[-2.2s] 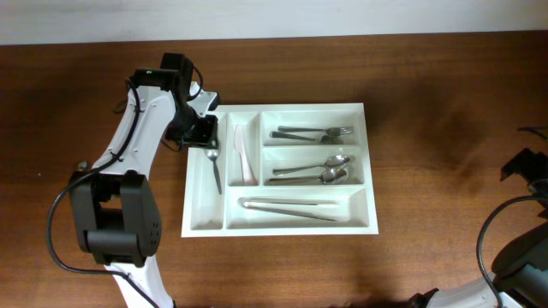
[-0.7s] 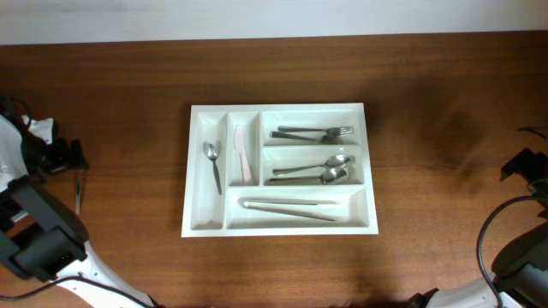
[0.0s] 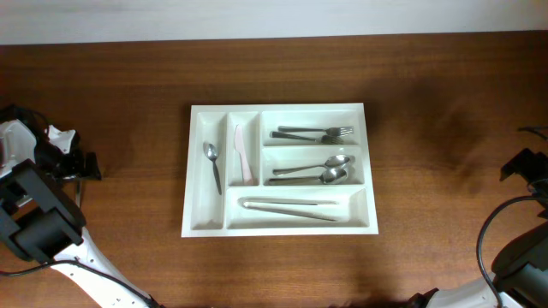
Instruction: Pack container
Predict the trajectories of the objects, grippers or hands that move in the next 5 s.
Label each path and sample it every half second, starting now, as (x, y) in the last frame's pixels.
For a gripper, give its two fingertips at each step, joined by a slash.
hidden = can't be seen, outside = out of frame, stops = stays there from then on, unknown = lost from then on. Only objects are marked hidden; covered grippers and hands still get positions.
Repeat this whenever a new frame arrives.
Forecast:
small metal teaspoon: (80, 183) (80, 183) (80, 183) (80, 183) (80, 183) (81, 183) (85, 182) (90, 179) (117, 137) (169, 129) (201, 132)
robot's left gripper: (63, 185)/(100, 178) (59, 183)/(97, 176) (68, 177)/(99, 174) (69, 184)/(99, 179) (73, 184)/(100, 180) (80, 181)/(98, 178) (89, 178)/(90, 178) (90, 178)/(90, 178) (122, 122)/(122, 122) (179, 107)/(179, 107) (206, 131)/(206, 131)

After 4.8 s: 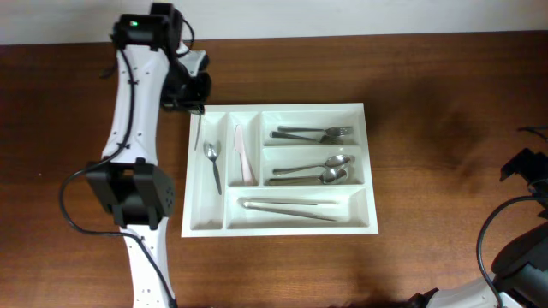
small metal teaspoon: (200, 124) (203, 144) (211, 159) stops
robot's left gripper: (204, 113)/(204, 113) (206, 140)/(206, 140) (202, 141)/(216, 141) (187, 117)/(221, 119) (141, 80)/(193, 87) (131, 168)/(193, 190) (136, 211)/(193, 227) (151, 234)/(202, 243) (159, 196)/(210, 216) (161, 179)/(210, 196) (147, 192)/(197, 202)

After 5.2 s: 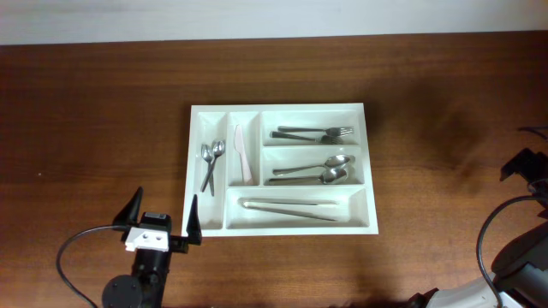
robot's left gripper: (142, 189)/(192, 195) (134, 191)/(183, 190) (135, 196)/(183, 195) (130, 198)/(178, 195) stops
robot's right gripper: (503, 180)/(539, 213) (504, 180)/(539, 213) (504, 180)/(539, 213) (503, 180)/(539, 213) (503, 180)/(539, 213) (504, 180)/(539, 213) (528, 147)/outside (531, 105)/outside (464, 151)/(515, 168) (427, 170)/(474, 177) (421, 173)/(465, 184)

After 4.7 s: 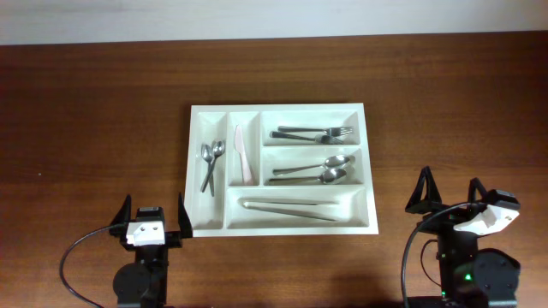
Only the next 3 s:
robot's right gripper: (425, 168)/(470, 179) (419, 178)/(462, 189) (411, 182)/(452, 193) (398, 187)/(442, 193) (390, 189)/(435, 190) stops

